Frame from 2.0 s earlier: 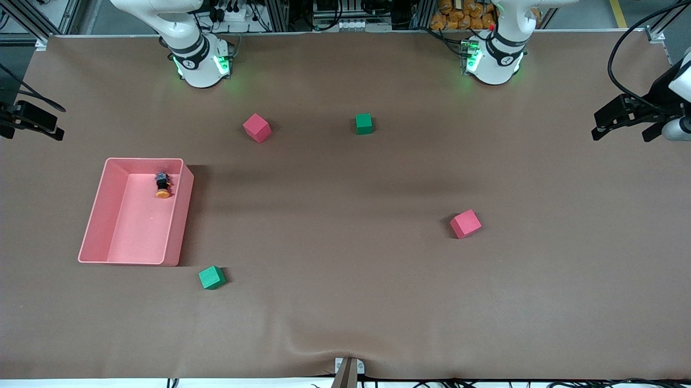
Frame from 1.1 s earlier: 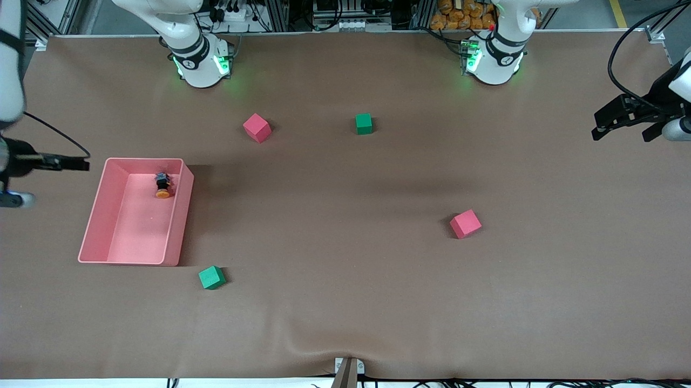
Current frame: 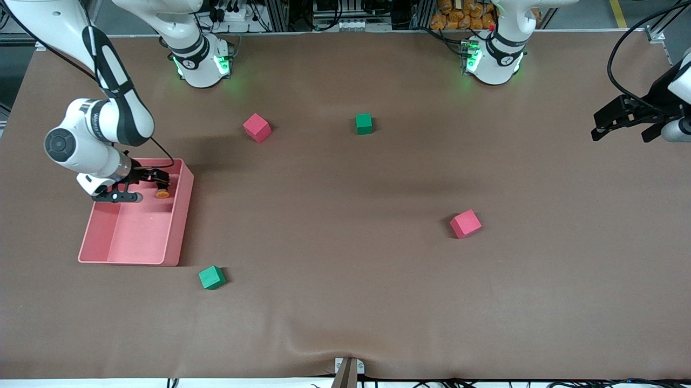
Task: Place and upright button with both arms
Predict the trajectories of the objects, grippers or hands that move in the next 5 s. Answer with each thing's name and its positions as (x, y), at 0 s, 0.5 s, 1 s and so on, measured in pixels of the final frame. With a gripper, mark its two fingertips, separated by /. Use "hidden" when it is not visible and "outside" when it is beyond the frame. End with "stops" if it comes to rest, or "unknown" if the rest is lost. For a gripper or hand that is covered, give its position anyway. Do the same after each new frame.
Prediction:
black push button with orange cap: (163, 185) (163, 185) (163, 185) (159, 186) (156, 188) (140, 197) hidden hidden hidden hidden hidden
robot's right gripper: (137, 181)/(164, 181) (148, 184)/(173, 184) (148, 184)/(174, 184) (152, 186)/(170, 186) (156, 187)/(167, 187) (142, 199)/(154, 199) (119, 204)/(133, 202) (164, 211)/(179, 206) (269, 211)/(283, 207) (329, 212)/(342, 211) (347, 214)/(359, 213)

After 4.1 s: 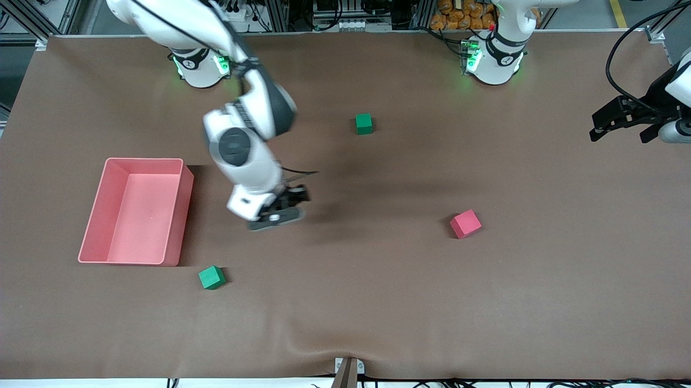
robot's left gripper: (593, 138)/(640, 139) (593, 138)/(640, 139) (592, 139)/(639, 139) (585, 141)/(630, 142) (568, 147)/(610, 149) (533, 157)/(574, 163) (477, 185)/(516, 189) (434, 195)/(472, 196) (417, 203)/(454, 203) (384, 211)/(418, 210) (361, 225)/(393, 223)
robot's right gripper: (281, 211)/(295, 207) (334, 213)/(346, 212) (347, 214)/(360, 213) (337, 224)/(366, 223) (300, 230)/(333, 231) (242, 228)/(276, 229) (165, 214)/(202, 213) (104, 181)/(142, 181) (58, 157)/(98, 156) (40, 147)/(81, 146) (41, 135)/(80, 138)

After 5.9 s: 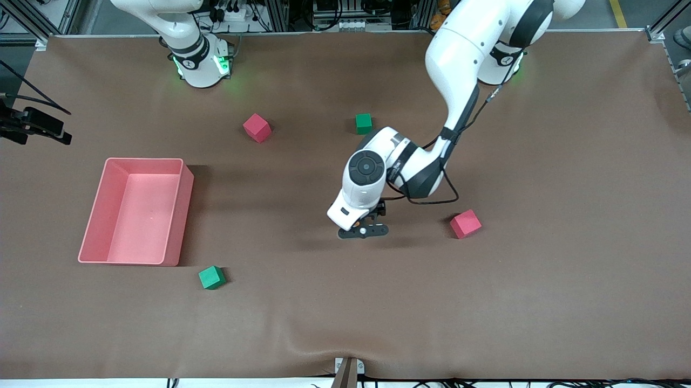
black push button with orange cap: hidden hidden hidden hidden hidden hidden hidden hidden (354, 226) (367, 233) (372, 229)
robot's left gripper: (340, 219)/(370, 217) (335, 217)/(363, 215) (336, 214)/(360, 212) (339, 215)/(361, 213) (344, 215)/(359, 214) (344, 219)/(356, 218) (344, 223)/(357, 221) (341, 225)/(353, 221) (345, 231)/(356, 223) (359, 235)/(370, 227) (370, 234)/(380, 225)
robot's right gripper: (28, 140)/(68, 140) (25, 133)/(65, 134) (26, 136)/(69, 136) (23, 139)/(66, 139) (11, 130)/(56, 132) (10, 128)/(55, 130) (10, 128)/(55, 130) (12, 127)/(57, 129) (12, 130)/(57, 132) stops

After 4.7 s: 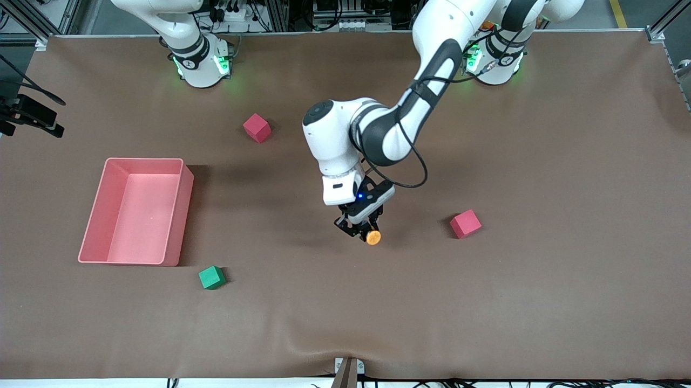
black push button with orange cap: (371, 235) (370, 225) (366, 213) (368, 201) (369, 200) (370, 201) (370, 201) (364, 201) stops
robot's left gripper: (363, 239)/(374, 231) (370, 233)/(380, 223) (361, 225)/(371, 216) (367, 207)/(377, 199) (368, 207)/(377, 199) (371, 208)/(379, 201) (370, 209)/(381, 199) (361, 208)/(381, 192) (359, 209)/(380, 192) (355, 208)/(377, 192) (352, 212)/(376, 193)

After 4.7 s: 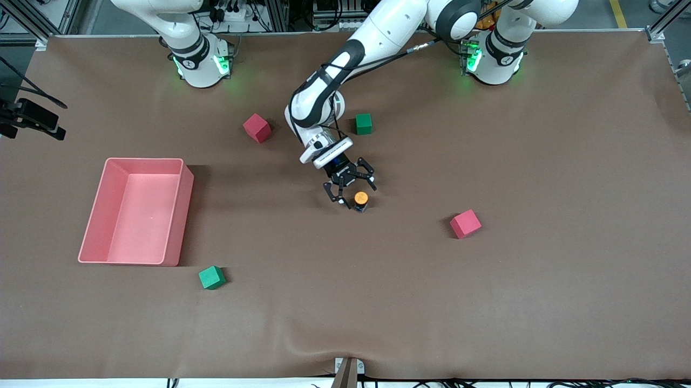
robot's left gripper: (352, 209)/(375, 191) (356, 215)/(381, 195) (366, 220)/(392, 197) (386, 224)/(417, 200) (428, 235)/(463, 211) (469, 237)/(508, 217) (514, 232)/(557, 218) (556, 219)/(600, 210) (578, 158)/(623, 151) (563, 117)/(607, 111) (585, 122)/(629, 116)

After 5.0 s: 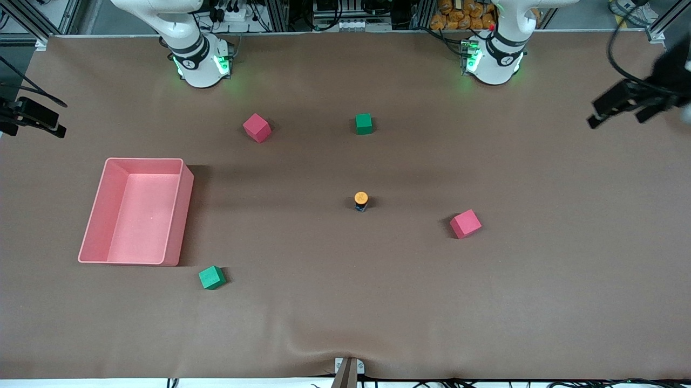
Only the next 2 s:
robot's left gripper: (591, 125)/(635, 119) (637, 142)/(684, 139) (628, 143)/(675, 141) (611, 144)/(656, 141) (609, 146)/(654, 143)

